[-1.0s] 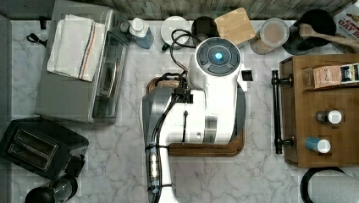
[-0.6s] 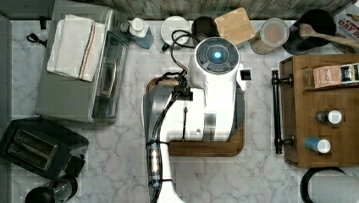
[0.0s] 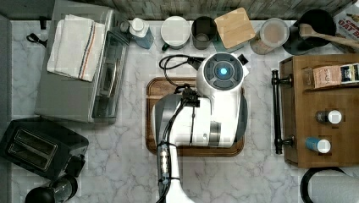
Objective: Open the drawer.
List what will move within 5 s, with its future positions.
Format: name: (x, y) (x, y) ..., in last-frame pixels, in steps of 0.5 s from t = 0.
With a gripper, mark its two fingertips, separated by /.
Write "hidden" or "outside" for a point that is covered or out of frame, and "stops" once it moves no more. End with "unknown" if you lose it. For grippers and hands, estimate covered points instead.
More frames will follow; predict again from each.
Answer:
wooden drawer with black handle: (324, 111) (324, 111) (324, 111) (324, 111) (324, 111) (324, 111) (324, 111) (324, 111) (323, 111) (312, 112) (293, 112)
gripper: (221, 95)/(195, 93) (248, 97)/(221, 96) (281, 101)/(254, 101) (293, 104)/(267, 102) (292, 101)/(266, 102) (290, 100)/(265, 102) (282, 107)/(258, 108) (282, 109)/(258, 110) (279, 111)/(256, 111) (270, 114)/(247, 113) (250, 115)/(227, 113)

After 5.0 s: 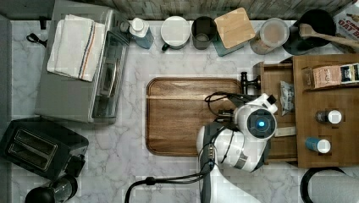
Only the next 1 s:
wooden drawer with black handle: (293, 112) (274, 113) (268, 113)
gripper: (250, 115)/(227, 113) (229, 115)/(207, 115) (226, 116)/(204, 114)

